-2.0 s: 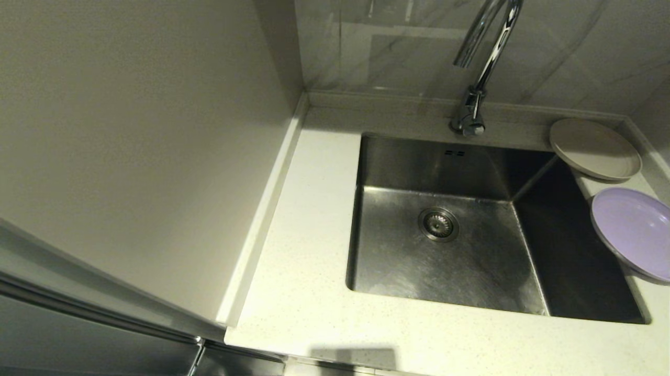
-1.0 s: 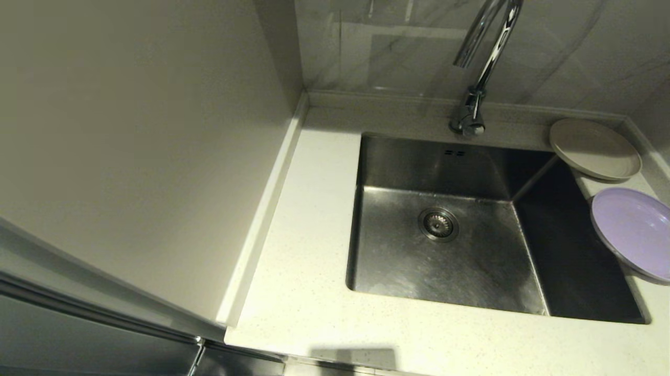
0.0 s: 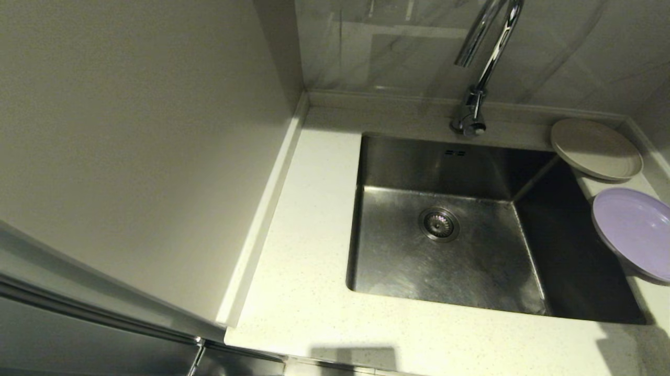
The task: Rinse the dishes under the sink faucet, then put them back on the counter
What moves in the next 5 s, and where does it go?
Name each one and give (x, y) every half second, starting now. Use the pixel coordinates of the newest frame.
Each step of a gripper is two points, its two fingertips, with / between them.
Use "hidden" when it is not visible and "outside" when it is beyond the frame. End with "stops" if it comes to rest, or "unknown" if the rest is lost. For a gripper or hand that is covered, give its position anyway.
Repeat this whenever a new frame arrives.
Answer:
purple plate: (641, 234) (641, 234) (641, 234) (641, 234) (641, 234) (643, 233) (648, 232) hidden hidden (660, 183) (604, 181)
robot's right gripper: outside outside (622, 239)/outside (581, 217)/(638, 204) (586, 229)/(642, 216) (588, 234)/(638, 223) (611, 235)/(616, 234) (625, 213)/(627, 212) outside (655, 212)/(657, 212) (572, 210)/(574, 209)

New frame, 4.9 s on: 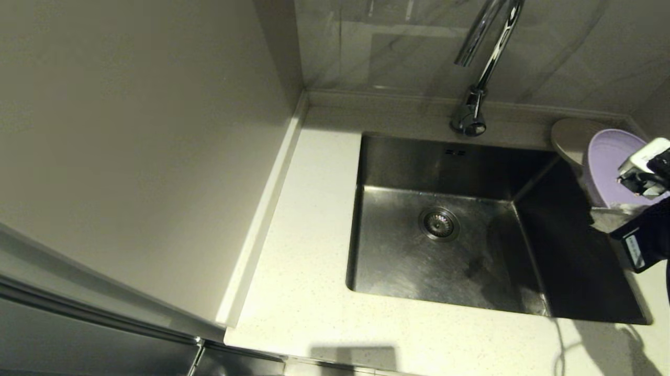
purple plate: (626, 172) (545, 202) (495, 213) (479, 227) (473, 236) stops
robot's right gripper: (595, 208)/(597, 207) (521, 237)/(523, 236) (477, 240)/(478, 240) (458, 230)/(474, 220) (478, 202)/(511, 188) (546, 188)/(597, 171) (599, 152)/(663, 137) (587, 115)/(646, 102) (547, 138)/(593, 119) (545, 149)/(586, 126) (550, 154)/(591, 131)

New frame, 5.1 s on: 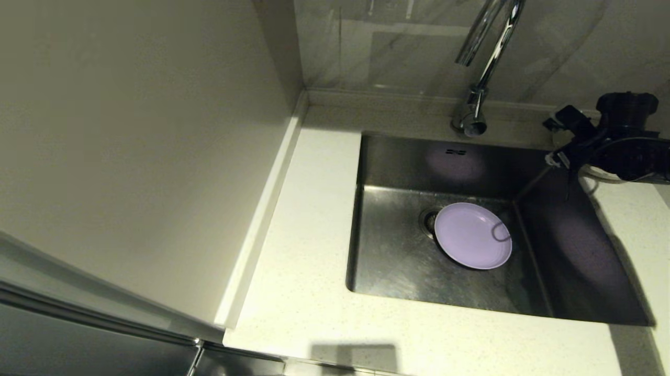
beige plate: (597, 149) (599, 148) (612, 135) (611, 111) (533, 156) (479, 193) (448, 216) (435, 217) (430, 214) (426, 214) (423, 219)
robot's right gripper: (552, 154)/(593, 132) (566, 157)/(592, 143) (583, 142)/(590, 138) (594, 125)/(602, 120) (525, 176)/(531, 170) (465, 219)/(470, 213) (436, 245)/(440, 239) (419, 234)/(424, 229) (409, 225)/(413, 221) (407, 227)/(411, 222) (401, 234)/(421, 216)

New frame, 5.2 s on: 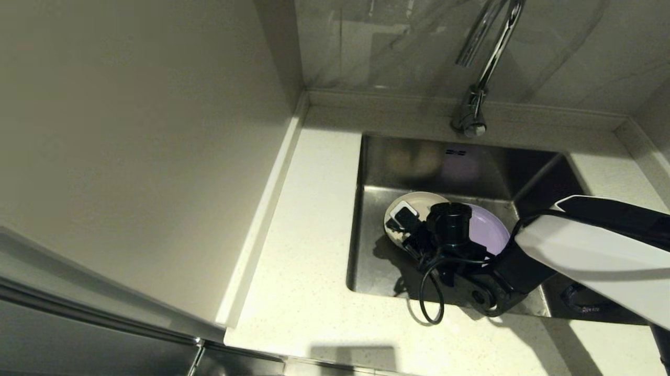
white bowl: hidden hidden hidden hidden hidden hidden hidden hidden hidden (666, 287) (627, 262)
robot's right gripper: (405, 228)/(428, 208) (437, 193)/(471, 168) (534, 201)/(587, 174) (659, 292)/outside outside outside outside outside outside (660, 299)/(661, 299) (594, 269)/(595, 269)

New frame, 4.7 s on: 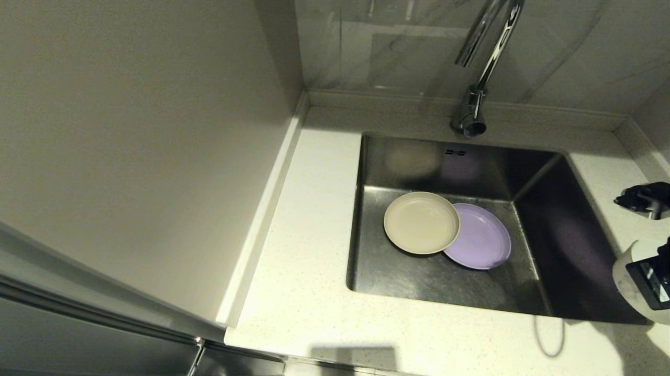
white bowl: (658, 281) (600, 247) (548, 231) (518, 225) (488, 219) (510, 221) (494, 233) (487, 232) stops
robot's right gripper: (626, 284)/(628, 284) (562, 253)/(564, 253) (511, 237)/(512, 237) (466, 228)/(467, 228) (469, 223)/(470, 223) (485, 220)/(486, 220) (479, 229)/(495, 225) (479, 224)/(510, 217) (524, 187)/(570, 183) (549, 135)/(597, 132) (566, 141)/(568, 141)

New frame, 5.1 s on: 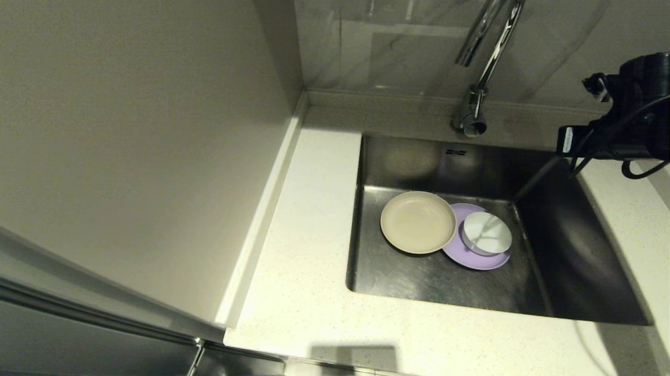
robot's right gripper: (565, 143)/(566, 143) (553, 114)/(554, 115) (521, 75)/(522, 76) (504, 73)/(504, 74) (478, 86)/(479, 86) (481, 102)/(482, 102) (506, 79)/(507, 79) (541, 111)/(542, 111) (633, 188)/(634, 188) outside outside

